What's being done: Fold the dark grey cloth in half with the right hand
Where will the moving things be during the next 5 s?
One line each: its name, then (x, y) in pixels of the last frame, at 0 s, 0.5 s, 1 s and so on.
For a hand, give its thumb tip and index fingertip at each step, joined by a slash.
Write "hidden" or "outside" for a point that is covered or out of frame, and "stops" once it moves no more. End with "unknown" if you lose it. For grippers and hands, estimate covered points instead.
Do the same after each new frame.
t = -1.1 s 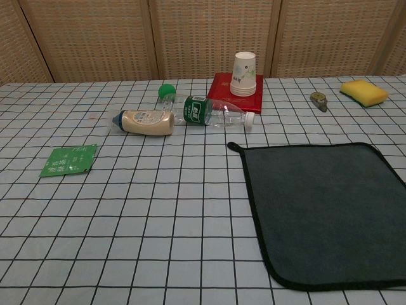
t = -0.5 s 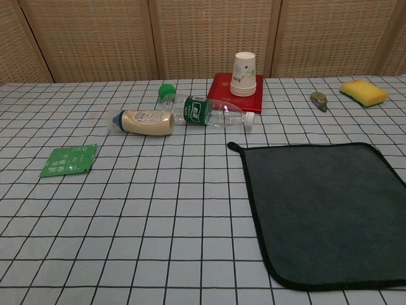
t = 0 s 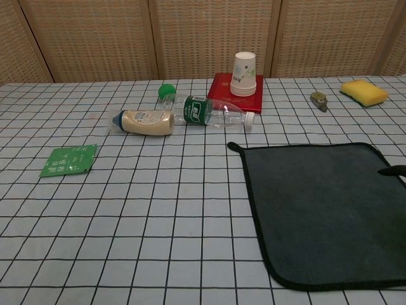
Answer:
dark grey and yellow cloth: (335, 212) (335, 212) (335, 212) (335, 212) (335, 211) (334, 209) (331, 201) (329, 186) (327, 177) (328, 169) (328, 168)
right robot hand: (405, 255)/(405, 233) (405, 281)/(395, 260) (405, 291)/(385, 274) (398, 284)/(384, 273) (393, 271)/(382, 265) (384, 255)/(379, 252) (359, 212)/(354, 210) (334, 169)/(331, 165) (317, 149)/(315, 146) (324, 137)/(322, 134) (329, 139)/(327, 135)

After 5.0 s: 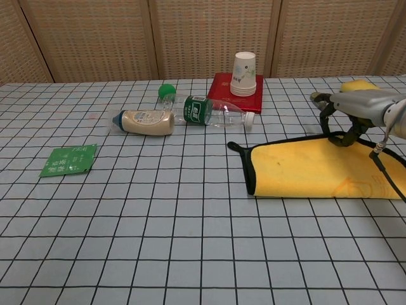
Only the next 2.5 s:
right robot hand: (329, 139)/(327, 135) (326, 141)/(325, 137) (342, 144)/(332, 127) (370, 148)/(345, 109) outside outside

